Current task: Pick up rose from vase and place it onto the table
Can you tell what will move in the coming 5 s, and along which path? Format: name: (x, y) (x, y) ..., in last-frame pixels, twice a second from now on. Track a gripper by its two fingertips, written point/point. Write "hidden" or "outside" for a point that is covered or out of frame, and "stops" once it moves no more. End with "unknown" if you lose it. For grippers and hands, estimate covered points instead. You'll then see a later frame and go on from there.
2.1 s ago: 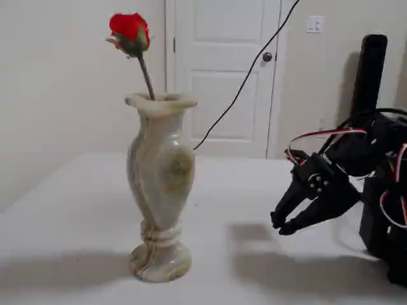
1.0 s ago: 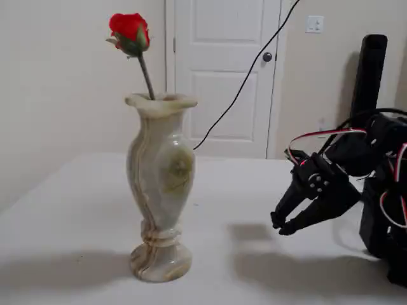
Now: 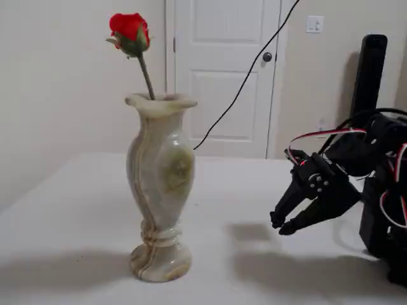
red rose with green stem: (140, 64) (140, 64) (140, 64) (140, 64) (153, 52) (177, 36) (236, 20) (280, 56) (273, 143) (242, 168) (225, 190)
gripper: (279, 232)/(277, 230) (279, 243)/(278, 243) (238, 109)/(237, 105) (151, 67)/(142, 61) (131, 75)/(127, 73) (138, 13)/(137, 13) outside (263, 32)/(263, 32) (254, 122)/(254, 122) (225, 157)/(225, 157) (197, 187)/(196, 187)

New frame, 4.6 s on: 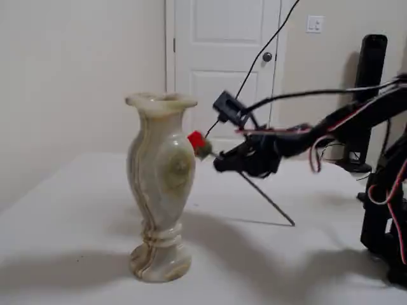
red rose with green stem: (235, 173) (223, 195) (214, 208) stops
gripper: (218, 162)/(218, 162) (195, 193)/(195, 193) (184, 189)/(169, 207) (189, 161)/(185, 164) (230, 119)/(230, 119) (273, 156)/(273, 156) (279, 227)/(279, 227) stops

